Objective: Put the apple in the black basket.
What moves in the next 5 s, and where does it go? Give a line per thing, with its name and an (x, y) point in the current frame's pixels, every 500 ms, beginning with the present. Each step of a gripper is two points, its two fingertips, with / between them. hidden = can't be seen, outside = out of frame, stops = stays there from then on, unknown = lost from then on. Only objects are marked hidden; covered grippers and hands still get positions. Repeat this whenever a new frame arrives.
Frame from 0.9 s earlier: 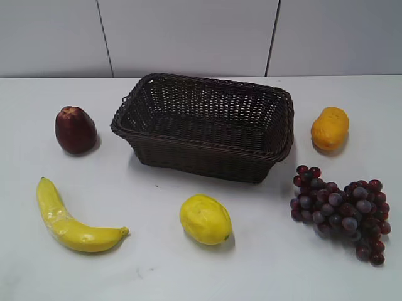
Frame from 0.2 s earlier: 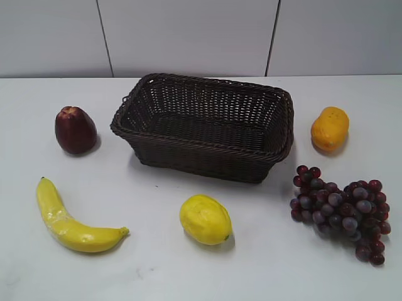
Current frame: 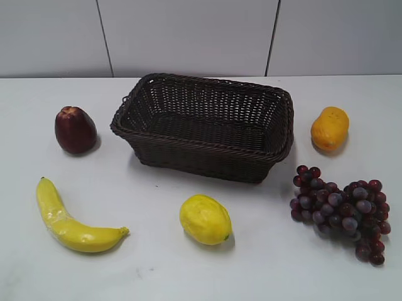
dark red apple: (75, 130) (75, 130) (75, 130) (75, 130) (70, 95) (152, 56) (197, 104) (201, 124) stops
robot's left gripper: outside outside (30, 86)/(64, 89) (64, 118)/(94, 120) (60, 106)/(87, 109) (143, 14)/(172, 20) (200, 100)/(224, 111) (198, 112)/(226, 124) outside/(193, 1) outside outside

